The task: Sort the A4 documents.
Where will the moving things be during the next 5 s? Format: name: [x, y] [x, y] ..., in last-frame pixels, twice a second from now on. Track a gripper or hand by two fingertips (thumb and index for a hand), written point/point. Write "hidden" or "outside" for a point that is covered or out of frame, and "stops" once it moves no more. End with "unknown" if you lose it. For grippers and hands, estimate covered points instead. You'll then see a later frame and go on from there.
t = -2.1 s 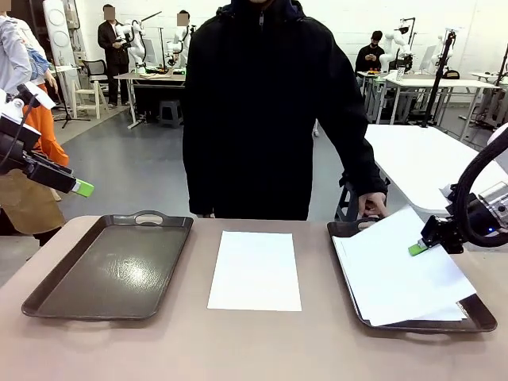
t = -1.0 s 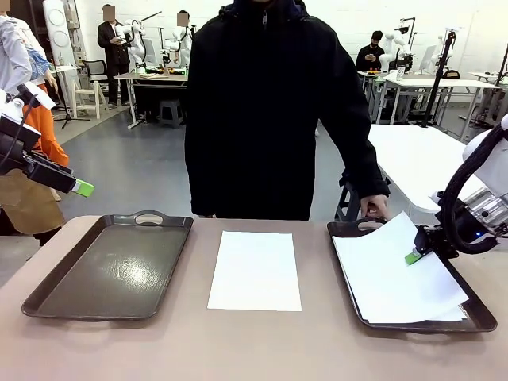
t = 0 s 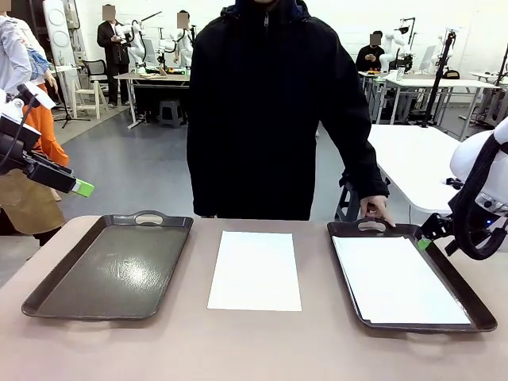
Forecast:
hand on the left: [216, 219]/[212, 225] [216, 218]/[212, 225] [216, 217]/[213, 224] [217, 217]/[213, 223] [217, 217]/[213, 223] [216, 217]/[212, 223] [215, 217]/[211, 224] [215, 217]/[210, 224] [214, 217]/[210, 224] [206, 205]/[209, 211] [211, 212]/[214, 220]
hand on the right: [363, 217]/[395, 226] [344, 217]/[366, 224] [325, 217]/[337, 222] [310, 218]/[314, 221] [311, 218]/[314, 221] [311, 218]/[314, 221] [310, 219]/[314, 222] [310, 219]/[314, 222] [310, 219]/[314, 222] [310, 205]/[315, 209] [304, 212]/[307, 222]
robot's right gripper: [449, 253]/[420, 246] [450, 252]/[419, 244] [451, 252]/[420, 244] [451, 252]/[420, 244] [454, 208]/[424, 205] [435, 161]/[421, 164] [422, 175]/[417, 181] [426, 179]/[420, 184] stops

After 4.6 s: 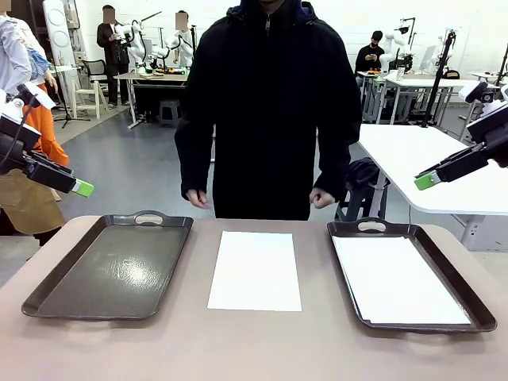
white A4 sheet: [256, 270] [256, 270] [255, 270] [254, 271] [254, 266] [255, 240] [252, 217] [250, 194] [250, 183] [250, 179] [249, 177]
hand on the left: [204, 202]/[209, 208] [212, 214]/[215, 223] [219, 223]/[219, 232] [223, 227]/[223, 232] [223, 225]/[230, 224] [225, 203]/[236, 201] [224, 188]/[232, 188] [224, 173]/[228, 175] [227, 168]/[237, 167] [228, 168]/[245, 163] [228, 168]/[245, 163]
hand on the right: [310, 202]/[315, 206] [302, 214]/[305, 226] [294, 222]/[296, 237] [286, 224]/[288, 236] [282, 221]/[284, 227] [287, 204]/[283, 201] [288, 191]/[283, 188] [289, 177]/[284, 175] [290, 171]/[285, 169] stops

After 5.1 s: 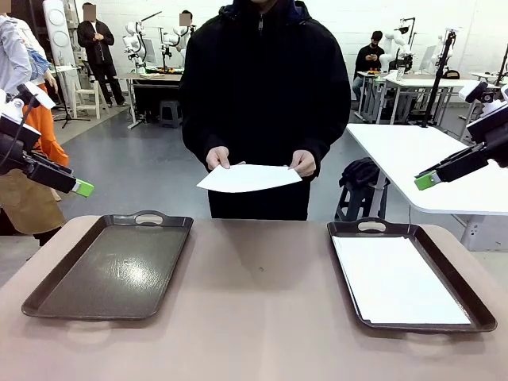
white A4 sheet: [249, 177] [243, 183] [237, 190] [234, 193] [235, 193] [238, 194] [243, 196] [248, 195] stops
hand on the left: [228, 167]/[245, 163] [220, 170]/[237, 165] [212, 173]/[229, 167] [213, 174]/[230, 167] [215, 174]/[233, 167] [218, 174]/[237, 167] [222, 175]/[240, 167] [226, 175]/[245, 167] stops
hand on the right: [290, 168]/[285, 167] [331, 189]/[340, 193] [371, 210]/[395, 220] [373, 210]/[396, 220] [377, 212]/[401, 222] [381, 215]/[405, 226] [383, 217]/[408, 229] [384, 217]/[410, 230] [384, 217]/[410, 229] [383, 217]/[409, 229] [379, 217]/[405, 228]
robot's right gripper: [422, 179]/[416, 185] [422, 179]/[416, 185] [422, 179]/[416, 185] [422, 179]/[416, 185] [414, 185]/[406, 186] [354, 187]/[345, 171] [314, 211]/[305, 184] [283, 213]/[277, 183] [275, 209]/[272, 178] [270, 203]/[268, 184] [270, 195]/[269, 192]

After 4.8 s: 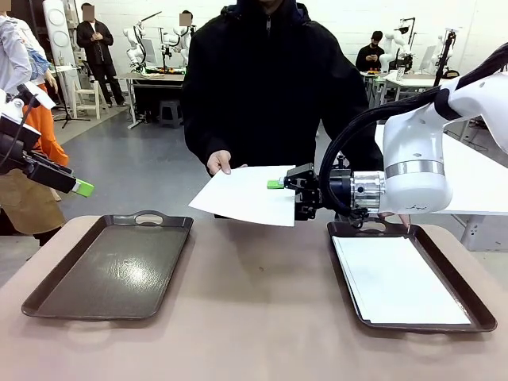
white A4 sheet: [252, 193] [250, 194] [250, 197] [255, 204] [260, 212] [282, 215] [317, 221] [373, 240] [384, 260] [397, 274] [401, 278]
hand on the left: [229, 173]/[246, 166] [229, 172]/[246, 165] [227, 175]/[242, 169] [218, 196]/[224, 196] [210, 217]/[206, 222] [212, 217]/[208, 223] stops
hand on the right: [383, 217]/[408, 229] [375, 217]/[401, 227] [368, 217]/[395, 227] stops
robot's right gripper: [269, 197]/[267, 188] [271, 194]/[270, 193] [271, 194]/[271, 194] [271, 196]/[271, 196] [271, 196]/[271, 196] [271, 196]/[271, 196] [335, 196]/[335, 196] [387, 217]/[387, 217] [388, 248]/[388, 248] [417, 260]/[417, 260] [418, 265]/[418, 265]

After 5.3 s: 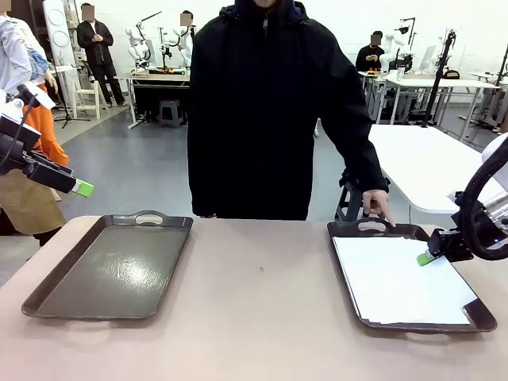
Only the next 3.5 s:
hand on the right: [366, 214]/[395, 226] [367, 214]/[395, 227] [367, 215]/[394, 228] [366, 215]/[393, 228] [364, 213]/[390, 227] [360, 212]/[387, 226] [330, 212]/[346, 221] [301, 213]/[305, 216]
robot's right gripper: [419, 264]/[419, 264] [417, 266]/[417, 266] [419, 266]/[411, 261] [438, 271]/[417, 263] [453, 269]/[424, 261] [453, 264]/[423, 256] stops

